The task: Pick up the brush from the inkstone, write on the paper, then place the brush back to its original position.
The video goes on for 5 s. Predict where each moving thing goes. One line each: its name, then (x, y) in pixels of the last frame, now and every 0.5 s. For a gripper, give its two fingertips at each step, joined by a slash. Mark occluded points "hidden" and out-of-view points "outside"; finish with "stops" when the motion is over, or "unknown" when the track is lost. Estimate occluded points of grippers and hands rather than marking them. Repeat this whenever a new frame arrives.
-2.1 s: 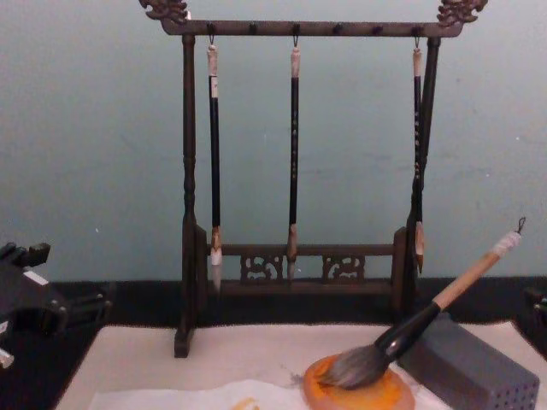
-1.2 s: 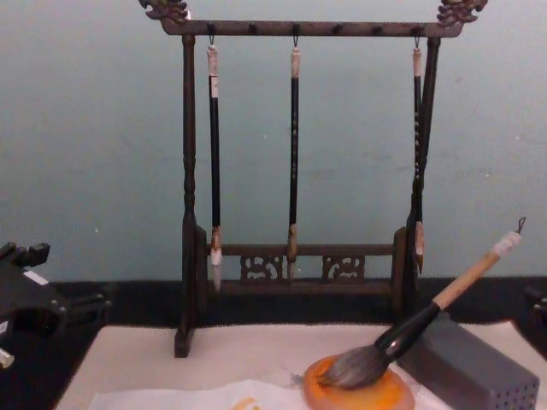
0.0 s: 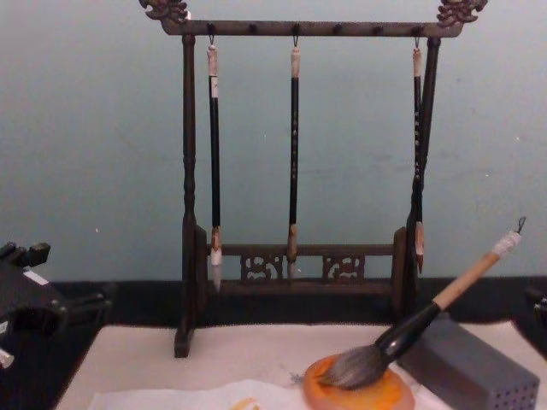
robot's right gripper: (529, 290)/outside (529, 290)/outside (528, 289)/outside (518, 274)/outside (494, 266)/(544, 296) (487, 248)/(527, 292) (466, 241)/(502, 286) (453, 242)/(488, 288) (451, 243)/(486, 288) (453, 246)/(483, 284) (462, 258)/(476, 275)

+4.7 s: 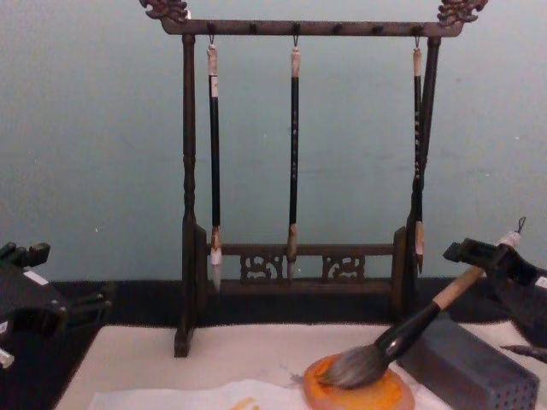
large calligraphy brush with wooden handle: (416, 319) (418, 318) (418, 318) (409, 298) (400, 277) (384, 261) (335, 249) (289, 253) (264, 266) (251, 284) (254, 287)
robot's right gripper: (456, 250)/(480, 281) (467, 262)/(474, 271) (467, 262)/(474, 271) (464, 240)/(470, 248) (456, 202)/(464, 209) (418, 178)/(428, 182) (359, 165)/(369, 167) (308, 167)/(319, 169) (278, 180)/(289, 181) (262, 196)/(274, 196) (256, 205)/(267, 204)

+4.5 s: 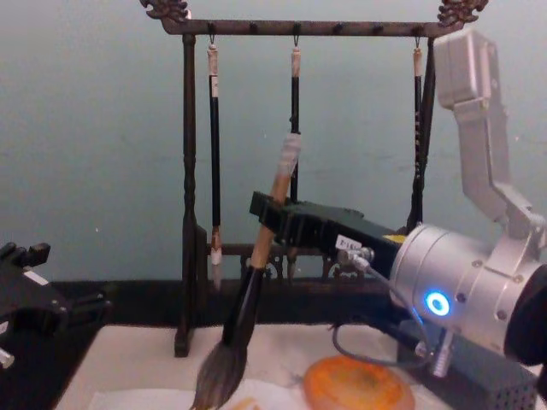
large calligraphy brush with wooden handle: (251, 284) (254, 287) (256, 290) (258, 293) (270, 294) (284, 294) (296, 292) (307, 291) (318, 289) (313, 280) (328, 250)
robot's right gripper: (262, 196)/(274, 196) (256, 205)/(267, 204) (255, 211)/(267, 210) (263, 207)/(275, 205) (273, 208)/(285, 206) (289, 208)/(301, 206) (301, 207)/(313, 205) (310, 205)/(322, 203) (322, 204)/(334, 202) (317, 196)/(329, 194) (326, 165)/(338, 164)

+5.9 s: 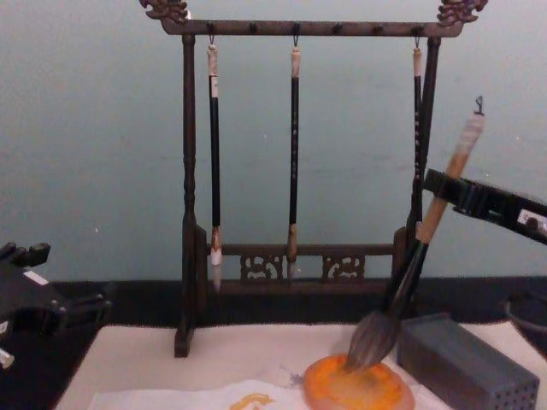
large calligraphy brush with wooden handle: (415, 255) (411, 270) (409, 283) (411, 292) (413, 299) (414, 305) (413, 307) (413, 311) (412, 313) (411, 316) (410, 318)
robot's right gripper: (434, 174)/(445, 176) (442, 190)/(451, 195) (441, 218)/(448, 225) (459, 222)/(465, 230) (459, 233)/(465, 242) (457, 244)/(463, 252) (457, 245)/(463, 253) (458, 250)/(464, 258) (458, 250)/(464, 258) (452, 244)/(466, 262) (444, 233)/(473, 272)

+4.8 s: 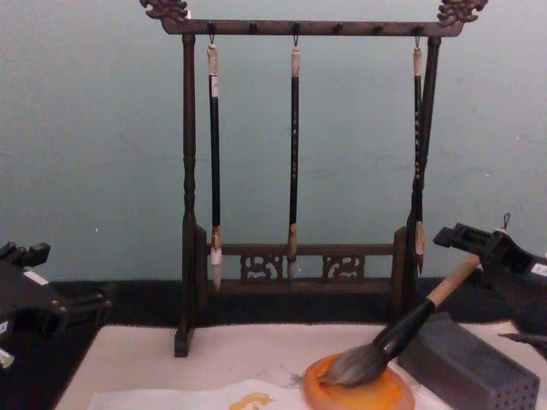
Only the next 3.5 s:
robot's right gripper: (447, 237)/(470, 268) (443, 231)/(476, 275) (455, 238)/(490, 281) (464, 240)/(520, 259) (445, 270)/(513, 256) (445, 277)/(514, 259) stops

